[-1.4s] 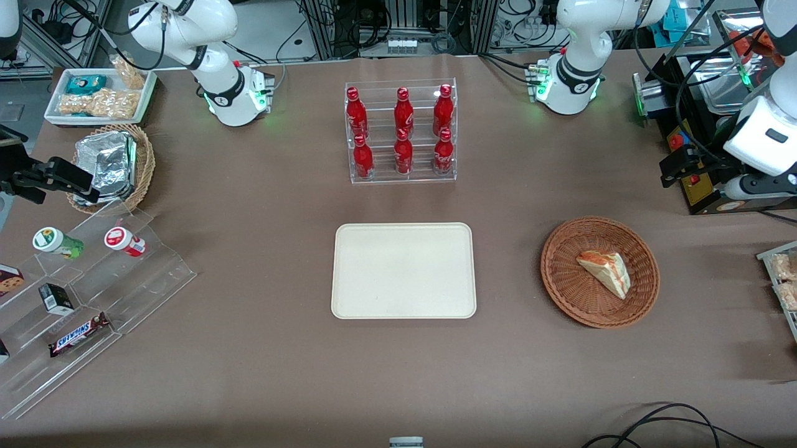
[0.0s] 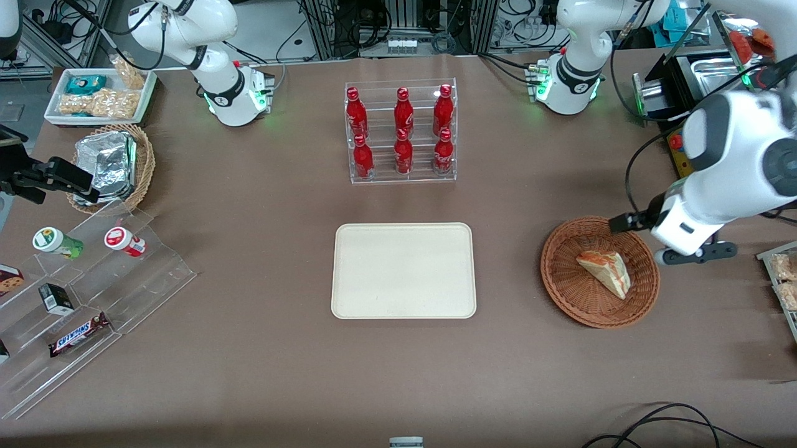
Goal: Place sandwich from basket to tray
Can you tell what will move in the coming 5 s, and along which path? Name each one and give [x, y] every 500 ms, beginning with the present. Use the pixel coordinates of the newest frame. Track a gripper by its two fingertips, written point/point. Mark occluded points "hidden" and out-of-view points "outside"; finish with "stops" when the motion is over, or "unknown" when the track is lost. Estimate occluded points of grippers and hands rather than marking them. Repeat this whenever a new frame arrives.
triangular sandwich: [605, 271] [605, 271] [605, 271] [604, 266] [550, 266] [480, 268] [414, 270] [405, 271] stops
gripper: [614, 230]/[654, 224] [601, 267]/[625, 243] [603, 272]/[617, 248] [609, 266]/[612, 258] [560, 253]/[564, 250] [476, 263]/[481, 261] [414, 256]/[419, 255] [404, 259]/[412, 257] [399, 256]/[433, 249] [449, 242]/[489, 228] [523, 245]/[561, 228]

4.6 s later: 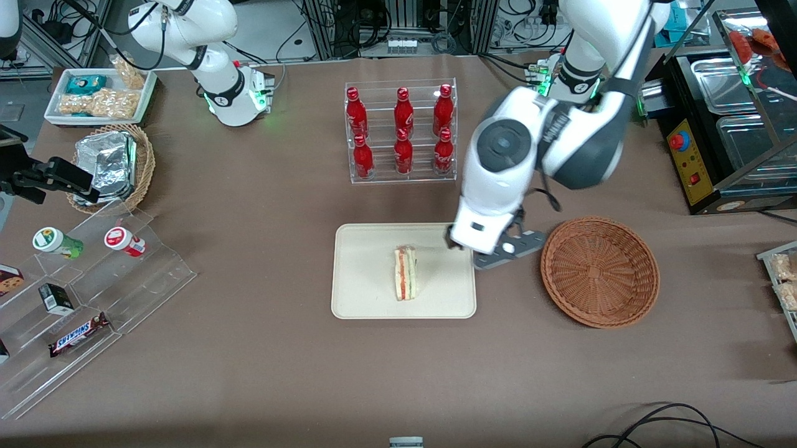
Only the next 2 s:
gripper: [465, 247]/[504, 232] [545, 239]/[584, 223] [607, 193]/[651, 181] [637, 187]/[686, 182] [677, 194]/[729, 193]

